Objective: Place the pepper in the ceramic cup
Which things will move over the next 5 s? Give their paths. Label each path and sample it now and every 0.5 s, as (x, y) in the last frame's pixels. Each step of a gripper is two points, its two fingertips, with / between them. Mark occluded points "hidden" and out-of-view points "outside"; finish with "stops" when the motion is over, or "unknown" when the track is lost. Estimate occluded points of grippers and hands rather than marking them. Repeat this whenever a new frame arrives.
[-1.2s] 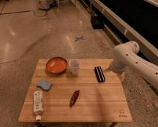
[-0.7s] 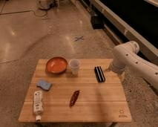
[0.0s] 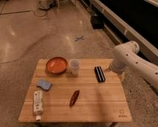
dark red pepper: (75, 99) (75, 99) (75, 99) (75, 99) (75, 99) (75, 99) (75, 99) (75, 99) (76, 99) (78, 96) (81, 84)
robot's right gripper: (118, 81)/(102, 72) (118, 81)/(102, 72) (118, 81)/(102, 72) (116, 82)/(99, 74) (103, 88)/(87, 82) (93, 91)/(77, 86) (88, 94)/(73, 89) (85, 97)/(69, 93) (80, 98)/(72, 96) (77, 94)/(76, 93) (80, 81)/(79, 81)

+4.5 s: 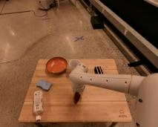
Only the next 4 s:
dark red pepper: (78, 96) (81, 84) (80, 73) (78, 65) (75, 59) (76, 59) (77, 59) (76, 64) (76, 67)
robot's right gripper: (77, 94)/(76, 93) (80, 81)/(79, 81) (79, 71)/(78, 71) (74, 62)/(73, 61) (72, 57)/(71, 57) (77, 57)/(71, 55) (81, 58)/(70, 53) (82, 60)/(71, 54) (82, 61)/(71, 55)

